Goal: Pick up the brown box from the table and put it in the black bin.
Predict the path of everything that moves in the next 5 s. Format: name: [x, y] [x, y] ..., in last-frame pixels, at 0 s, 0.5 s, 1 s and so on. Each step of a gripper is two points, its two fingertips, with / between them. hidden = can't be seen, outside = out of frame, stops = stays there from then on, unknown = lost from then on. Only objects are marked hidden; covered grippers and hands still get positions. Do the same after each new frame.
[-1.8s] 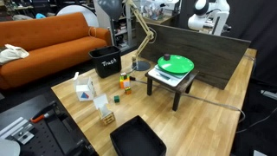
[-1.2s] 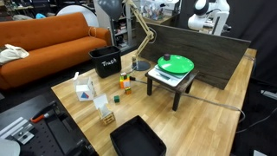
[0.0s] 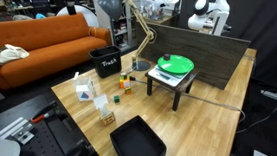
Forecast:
gripper: [74, 14]/[61, 7] [75, 29]/[65, 22] [78, 36]/[70, 29] [89, 70]/[83, 61] [92, 73]/[86, 63] [92, 85]/[87, 74] [100, 97]/[95, 86] [103, 103]/[98, 92] [106, 106]/[101, 95] [104, 106]/[101, 99] [104, 104]/[103, 103]

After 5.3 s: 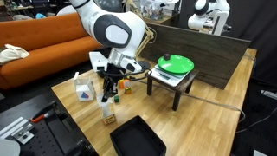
brown cardboard box with white flap: [107, 111] [109, 94] [107, 76] [106, 68] [108, 62] [107, 48] [107, 48] [102, 40] [98, 33] [97, 34] [97, 40]
gripper: [104, 102]/[104, 101] [105, 86]/[105, 86] [101, 65]/[101, 65] [100, 64]/[100, 64] [102, 55]/[102, 55] [101, 42]/[101, 42] [101, 42]/[101, 42] [96, 34]/[96, 34] [91, 28]/[91, 28] [91, 29]/[91, 29] [91, 34]/[91, 34]

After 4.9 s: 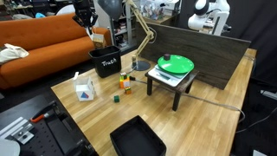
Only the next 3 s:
brown cardboard box with white flap: [97, 39] [97, 42] [97, 45] [96, 49] [96, 52] stops
gripper: [91, 34]/[91, 34] [91, 36]/[91, 36] [95, 38]/[87, 38] [100, 36]/[85, 36] [103, 46]/[89, 43] [98, 54]/[86, 49] [94, 57]/[83, 52]

